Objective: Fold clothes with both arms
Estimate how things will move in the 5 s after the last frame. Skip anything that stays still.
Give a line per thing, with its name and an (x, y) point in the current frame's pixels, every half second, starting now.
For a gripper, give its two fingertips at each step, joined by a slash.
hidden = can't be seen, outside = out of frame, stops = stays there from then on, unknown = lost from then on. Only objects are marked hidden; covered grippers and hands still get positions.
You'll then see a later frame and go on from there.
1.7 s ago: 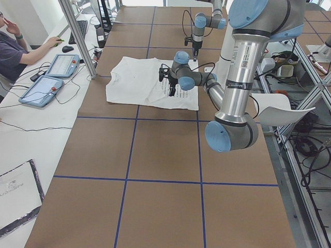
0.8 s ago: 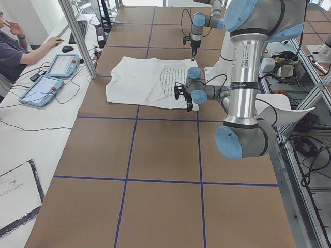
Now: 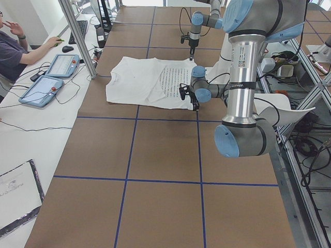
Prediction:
white printed T-shirt: (152, 84) (152, 84) (152, 84) (152, 83) (152, 83) (153, 82) (154, 81) (156, 81) (160, 81) (163, 82) (160, 82)
robot's left gripper: (194, 110)/(192, 103) (195, 111)/(193, 104) (195, 112)/(194, 106) (195, 110)/(194, 106) (195, 106)/(194, 105) (196, 100)/(196, 99) (199, 94)/(199, 94) (208, 83)/(208, 83) (215, 81)/(215, 81) (205, 79)/(205, 79) (190, 80)/(190, 80)
robot's right gripper: (191, 60)/(191, 60) (191, 60)/(191, 60) (191, 60)/(191, 60) (190, 60)/(190, 60) (190, 60)/(190, 60) (189, 58)/(189, 57) (189, 52)/(189, 52) (196, 46)/(196, 46) (201, 41)/(201, 41) (191, 42)/(191, 42) (175, 39)/(175, 39)

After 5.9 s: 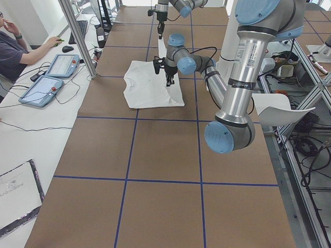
robot's left gripper: (168, 86)/(168, 86) (157, 89)/(157, 89) (152, 90)/(152, 90) (143, 92)/(143, 92) (133, 95)/(133, 94) (128, 100)/(128, 100) (127, 100)/(127, 100) (127, 100)/(127, 100) (126, 106)/(124, 98) (127, 104)/(124, 93) (128, 101)/(126, 90)
robot's right gripper: (161, 39)/(161, 39) (156, 41)/(156, 41) (149, 46)/(149, 46) (142, 48)/(142, 48) (135, 49)/(135, 49) (132, 52)/(132, 52) (132, 54)/(132, 53) (133, 55)/(133, 54) (134, 55)/(136, 52) (142, 53)/(144, 50) (155, 57)/(157, 53)

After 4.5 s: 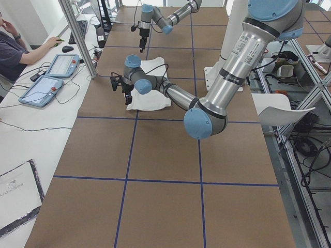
white printed T-shirt: (148, 85) (148, 85) (148, 85) (148, 85) (148, 85) (152, 80) (161, 71) (168, 67) (175, 65) (182, 63) (185, 62)
robot's left gripper: (127, 104)/(124, 93) (128, 101)/(126, 90) (129, 100)/(126, 89) (129, 100)/(126, 88) (129, 100)/(126, 89) (129, 100)/(126, 88) (127, 100)/(125, 89) (127, 100)/(124, 88) (131, 96)/(129, 85) (157, 84)/(155, 73) (178, 82)/(174, 74)
robot's right gripper: (142, 53)/(144, 50) (156, 57)/(157, 53) (158, 61)/(159, 57) (159, 61)/(160, 58) (160, 59)/(160, 58) (163, 56)/(163, 56) (178, 46)/(178, 46) (207, 46)/(207, 46) (214, 48)/(212, 46) (200, 46)/(198, 43) (192, 45)/(191, 42)

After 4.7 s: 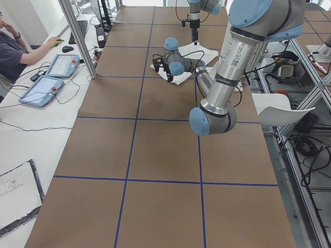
white printed T-shirt: (185, 62) (185, 62) (185, 62) (184, 62) (180, 64) (176, 65) (162, 70) (155, 72) (153, 73) stops
robot's left gripper: (167, 82)/(164, 72) (178, 84)/(174, 76) (179, 86)/(175, 79) (179, 85)/(177, 80) (178, 80)/(178, 79) (160, 83)/(160, 83) (135, 83)/(134, 82) (124, 82)/(124, 81) (121, 84)/(121, 79) (123, 87)/(123, 76) (139, 84)/(139, 73)
robot's right gripper: (196, 45)/(195, 42) (192, 45)/(191, 42) (191, 45)/(190, 42) (191, 45)/(190, 42) (189, 45)/(188, 42) (187, 44)/(186, 41) (185, 44)/(185, 41) (184, 44)/(184, 41) (182, 47)/(182, 44) (179, 50)/(179, 46) (177, 60)/(176, 53)

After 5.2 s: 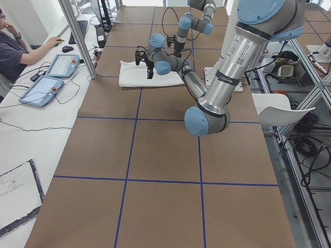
robot's left gripper: (149, 78)/(148, 67) (156, 76)/(155, 64) (158, 76)/(157, 65) (159, 76)/(159, 65) (161, 76)/(161, 65) (163, 75)/(162, 64) (163, 75)/(162, 64) (163, 76)/(162, 64) stops
robot's right gripper: (177, 64)/(175, 56) (178, 67)/(175, 59) (179, 67)/(176, 59) (178, 64)/(174, 57) (177, 58)/(174, 50) (177, 48)/(173, 40) (176, 54)/(172, 47) (183, 60)/(178, 53) (181, 61)/(176, 54) stops

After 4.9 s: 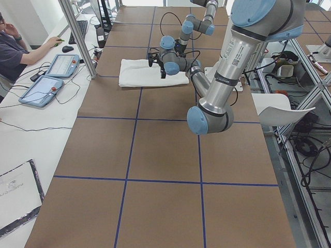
robot's left gripper: (162, 78)/(161, 67) (162, 77)/(162, 66) (162, 75)/(162, 64) (162, 74)/(161, 62) (172, 76)/(171, 65) (191, 81)/(187, 72) (190, 85)/(188, 77) (188, 83)/(186, 76) (188, 83)/(185, 77) (185, 83)/(182, 77) (183, 81)/(182, 78)
robot's right gripper: (180, 62)/(175, 55) (176, 58)/(171, 51) (177, 47)/(173, 40) (174, 49)/(170, 43) (176, 50)/(173, 44) stops

